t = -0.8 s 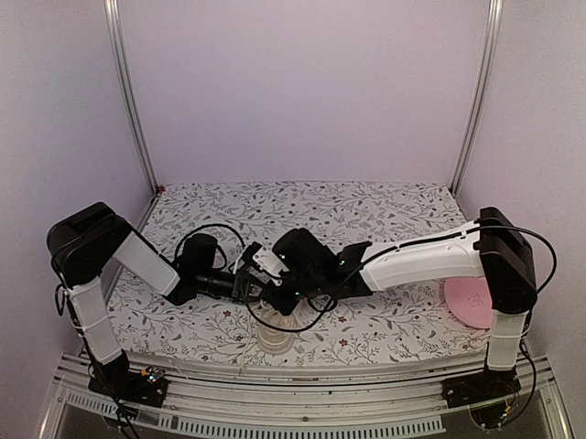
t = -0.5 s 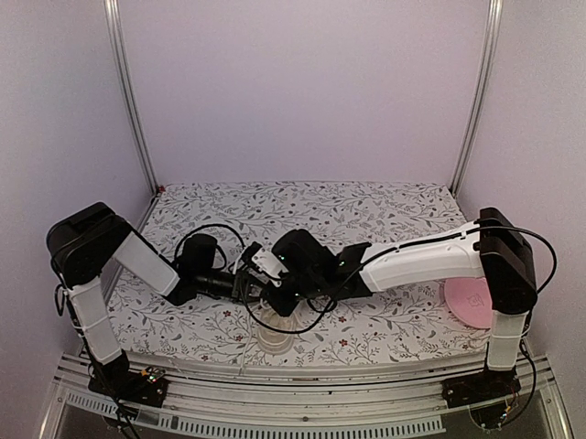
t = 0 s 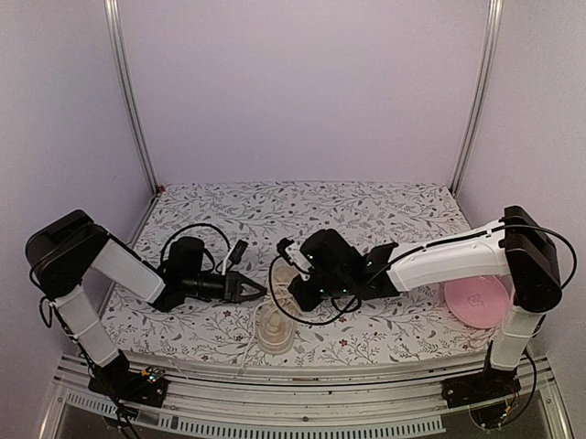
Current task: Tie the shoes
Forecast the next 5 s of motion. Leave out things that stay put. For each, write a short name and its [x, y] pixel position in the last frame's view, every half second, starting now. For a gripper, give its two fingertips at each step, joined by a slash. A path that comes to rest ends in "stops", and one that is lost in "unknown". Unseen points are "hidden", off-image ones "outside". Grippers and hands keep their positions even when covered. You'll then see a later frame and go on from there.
cream sneaker: [278, 308] [294, 305] stops
white shoelace: [269, 310] [285, 302] [291, 299] stops
robot's left gripper: [266, 292]/[266, 292] [245, 296]/[245, 296] [247, 290]/[257, 290] [287, 267]/[296, 276] [273, 283]/[286, 291] [262, 289]/[276, 295] [269, 289]/[280, 291] [277, 291]/[287, 291] [281, 291]/[287, 291] [284, 291]/[284, 291] [266, 292]/[267, 292]
robot's right gripper: [291, 288]/[292, 288] [325, 284]/[325, 284] [321, 288]/[331, 285] [330, 274]/[347, 276] [318, 281]/[329, 286] [321, 280]/[322, 280] [342, 279]/[344, 281] [329, 275]/[341, 279] [311, 284]/[320, 284] [315, 287]/[315, 287] [326, 284]/[327, 284]

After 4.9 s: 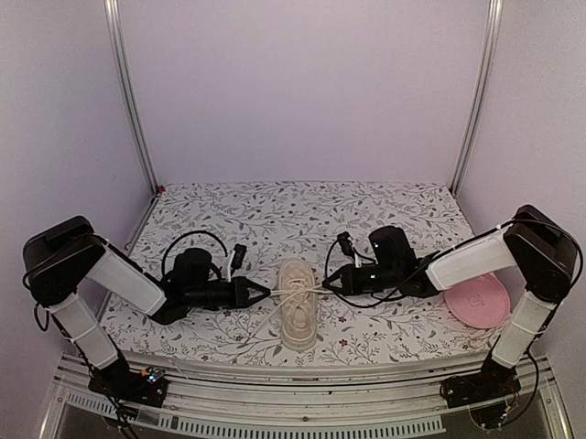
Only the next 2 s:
robot's left gripper: [268, 292]/[268, 292] [256, 291]/[256, 291] [253, 291]/[253, 291] [243, 261]/[260, 257] [123, 224]/[142, 211]
robot's right gripper: [325, 283]/[326, 283] [334, 289]/[334, 289] [337, 287]/[338, 287] [336, 267]/[356, 268] [438, 209]/[462, 221]

